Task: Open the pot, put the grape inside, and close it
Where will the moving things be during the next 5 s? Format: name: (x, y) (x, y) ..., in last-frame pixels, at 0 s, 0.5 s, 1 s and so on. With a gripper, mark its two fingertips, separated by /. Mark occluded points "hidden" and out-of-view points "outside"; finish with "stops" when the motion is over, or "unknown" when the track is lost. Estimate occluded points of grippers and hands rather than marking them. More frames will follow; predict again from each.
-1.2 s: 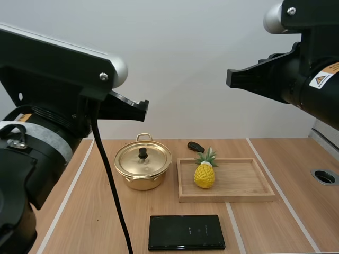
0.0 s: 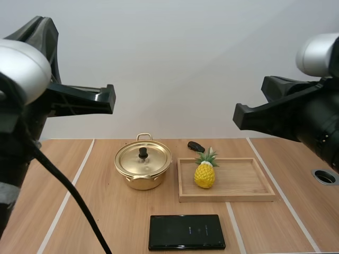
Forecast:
robot's left gripper: (43, 26)/(43, 26) (51, 73)/(51, 73) (103, 126)/(104, 126) (88, 145)/(88, 145) (94, 148)/(94, 148) (93, 148)/(93, 148) (97, 147)/(97, 147) (104, 178)/(104, 178) (104, 181)/(104, 181) stops
robot's right gripper: (268, 81)/(268, 81) (260, 105)/(260, 105) (247, 147)/(247, 147) (239, 176)/(239, 176) (238, 189)/(238, 189) stops

